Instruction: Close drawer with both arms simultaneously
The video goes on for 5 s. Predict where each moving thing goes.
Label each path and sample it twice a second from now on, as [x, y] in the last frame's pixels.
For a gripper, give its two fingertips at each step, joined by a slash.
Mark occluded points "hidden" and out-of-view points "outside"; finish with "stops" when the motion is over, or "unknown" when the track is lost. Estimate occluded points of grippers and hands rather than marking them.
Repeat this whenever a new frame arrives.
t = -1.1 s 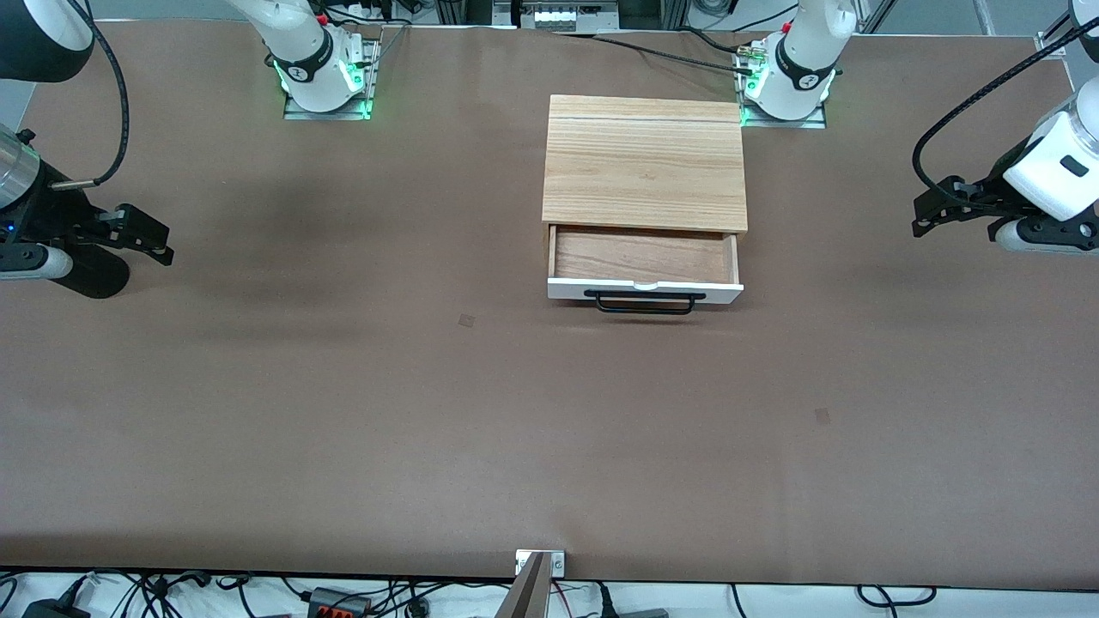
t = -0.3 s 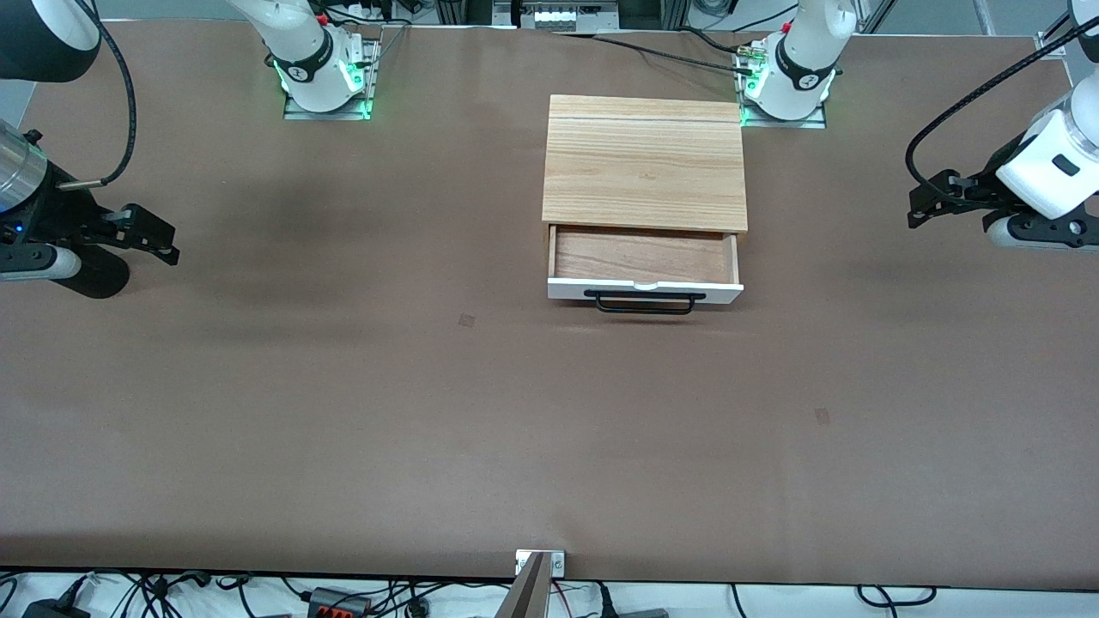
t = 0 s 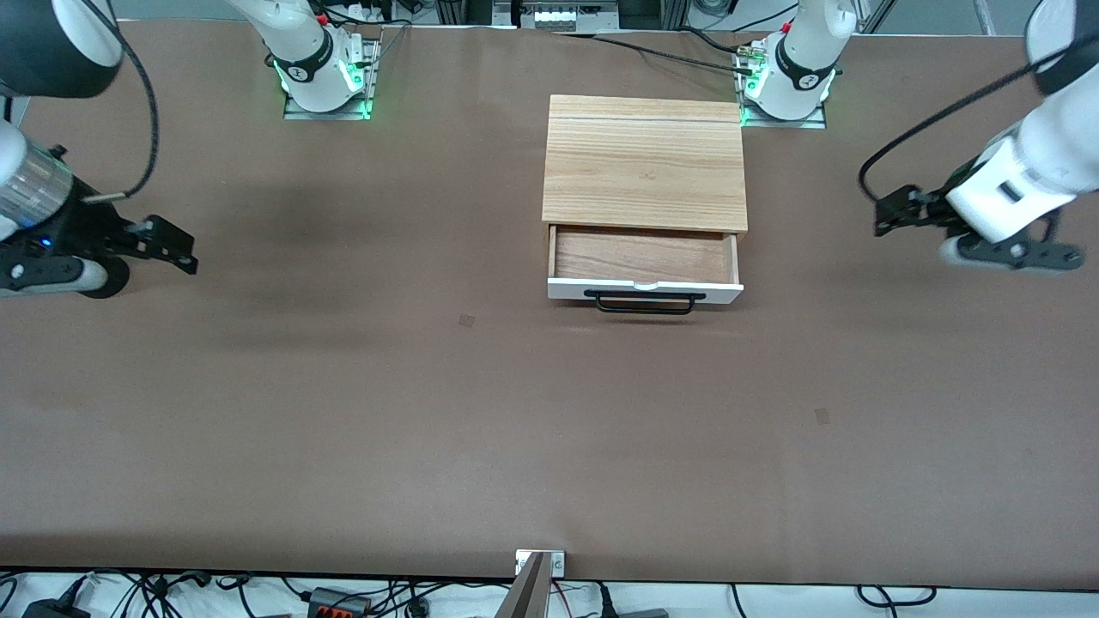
white-fronted wooden drawer: [644, 239] [644, 239] [644, 239] [644, 239] [644, 239] [644, 239] [644, 237] [644, 226] [644, 206] [644, 189] [644, 187]
robot's left gripper: [878, 231]/[944, 238] [821, 303]/[879, 312] [751, 365]/[802, 373] [694, 375]/[741, 383] [678, 359]/[724, 364] [663, 336]/[707, 337] [660, 328]/[704, 326] [663, 311]/[707, 308] [662, 293]/[706, 290] [655, 263]/[700, 260] [659, 263]/[703, 259]
robot's right gripper: [122, 274]/[188, 269] [222, 332]/[281, 322] [336, 349]/[381, 339] [428, 350]/[474, 345] [486, 331]/[531, 327] [511, 316]/[554, 311] [526, 295]/[567, 293] [526, 286]/[567, 285] [526, 262]/[567, 259] [528, 243]/[569, 239] [527, 244]/[567, 239]

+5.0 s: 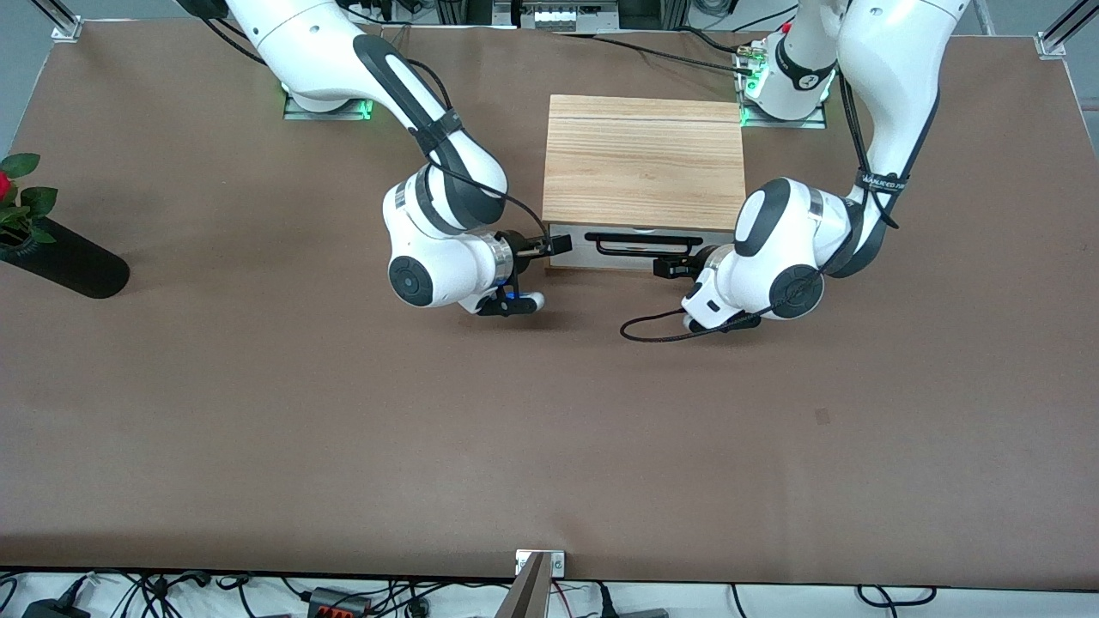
robot's left gripper: [659, 263]/[704, 259] [687, 294]/[735, 291] [787, 295]/[847, 296] [875, 262]/[940, 263] [899, 241]/[964, 241] stops
robot's right gripper: [526, 245]/[567, 240] [508, 277]/[548, 274] [434, 313]/[478, 311] [279, 334]/[327, 340] [118, 310]/[170, 326] [80, 266]/[145, 277] [57, 259]/[124, 265] [65, 238]/[131, 238] [92, 225]/[158, 220] [86, 231]/[153, 226] [77, 234]/[145, 228]

